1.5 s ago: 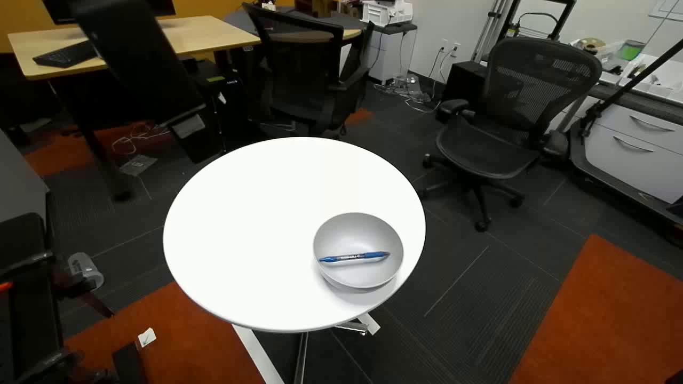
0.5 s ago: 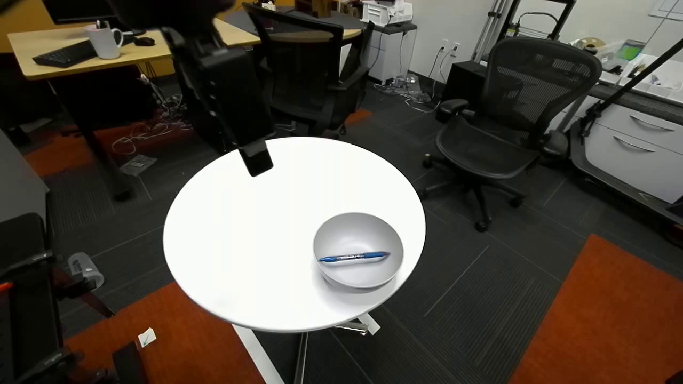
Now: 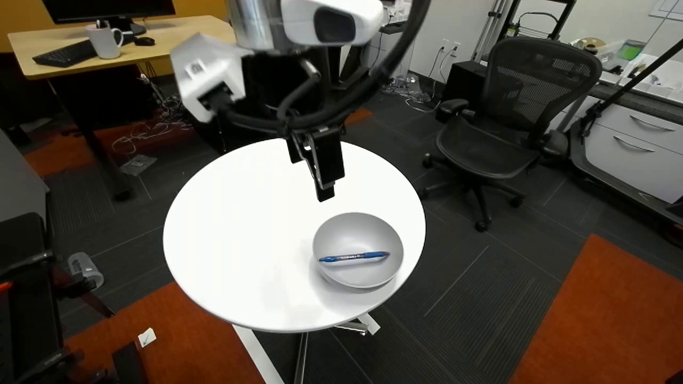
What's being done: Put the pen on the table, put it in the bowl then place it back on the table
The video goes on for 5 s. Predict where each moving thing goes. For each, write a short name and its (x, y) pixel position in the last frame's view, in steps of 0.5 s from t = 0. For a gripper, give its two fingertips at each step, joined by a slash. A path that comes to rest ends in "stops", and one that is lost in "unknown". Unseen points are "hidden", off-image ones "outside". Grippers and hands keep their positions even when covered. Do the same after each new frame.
blue pen: (354, 257) (354, 257) (354, 257) (354, 257) (354, 257) (354, 257) (354, 258) (358, 252) (370, 230) (362, 207) (334, 184)
gripper: (328, 196)/(301, 163) (339, 231)/(319, 194) (342, 249)/(326, 212) (354, 259)/(340, 222) (365, 268)/(351, 232) (375, 276)/(362, 239) (382, 278)/(371, 249) (382, 270)/(379, 262) (387, 256)/(385, 251) (401, 183)/(397, 179) (346, 140)/(343, 137)

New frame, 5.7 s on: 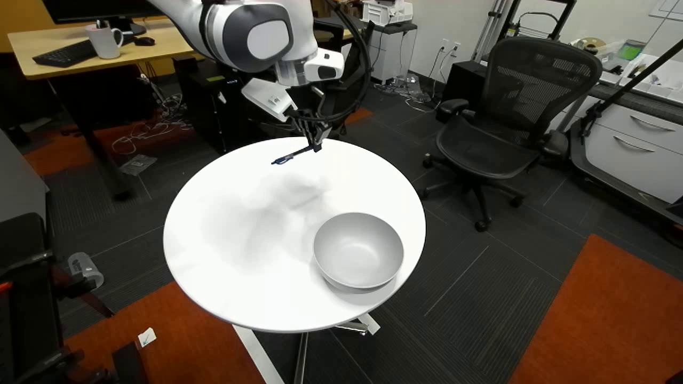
blue pen: (296, 154) (295, 173) (295, 190) (295, 190) (295, 190) (295, 190) (295, 190) (295, 190) (299, 193) (308, 193) (327, 185)
gripper: (318, 149)/(315, 147) (324, 155)/(308, 145) (326, 163)/(302, 150) (324, 176)/(295, 166) (326, 188)/(295, 178) (324, 189)/(294, 180) (325, 190)/(295, 181) (325, 192)/(295, 183) (321, 195)/(298, 188) (314, 192)/(307, 190) (323, 188)/(320, 187)

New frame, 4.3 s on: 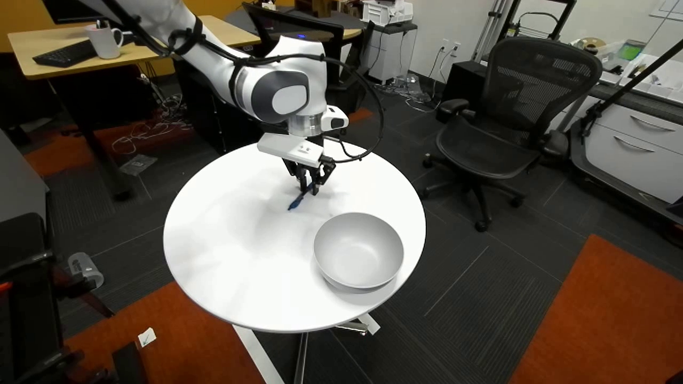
blue pen: (301, 195) (321, 187) (340, 179) (351, 200) (361, 221) (361, 241) (360, 261) (353, 257) stops
gripper: (316, 192)/(304, 189) (314, 191)/(310, 190) (351, 174)/(347, 173) (375, 175)/(370, 173) (380, 210)/(375, 207) (392, 222)/(366, 210) (396, 221)/(355, 203) (387, 231)/(348, 212) (381, 249)/(343, 228) (379, 256)/(342, 235) (383, 258)/(346, 238)

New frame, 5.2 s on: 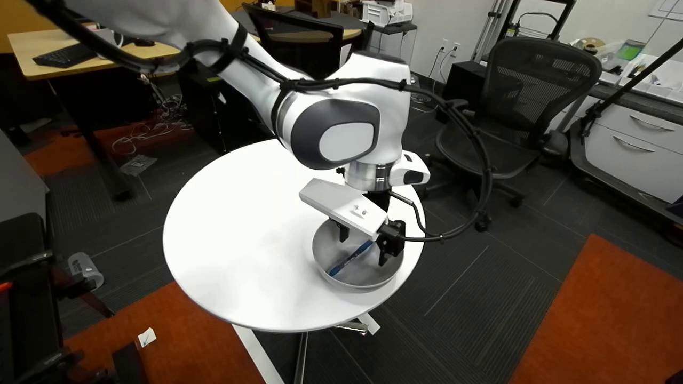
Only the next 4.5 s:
blue pen: (351, 256) (354, 259) (357, 262) (357, 245) (356, 224) (299, 174) (265, 184) (246, 207) (251, 224) (251, 230)
gripper: (382, 261)/(346, 240) (377, 263)/(353, 249) (370, 259)/(365, 256) (375, 252)/(370, 249) (374, 216)/(369, 213) (317, 167)/(312, 165) (269, 177)/(264, 175) (263, 198)/(258, 196) (272, 208)/(257, 203) (289, 209)/(255, 198)

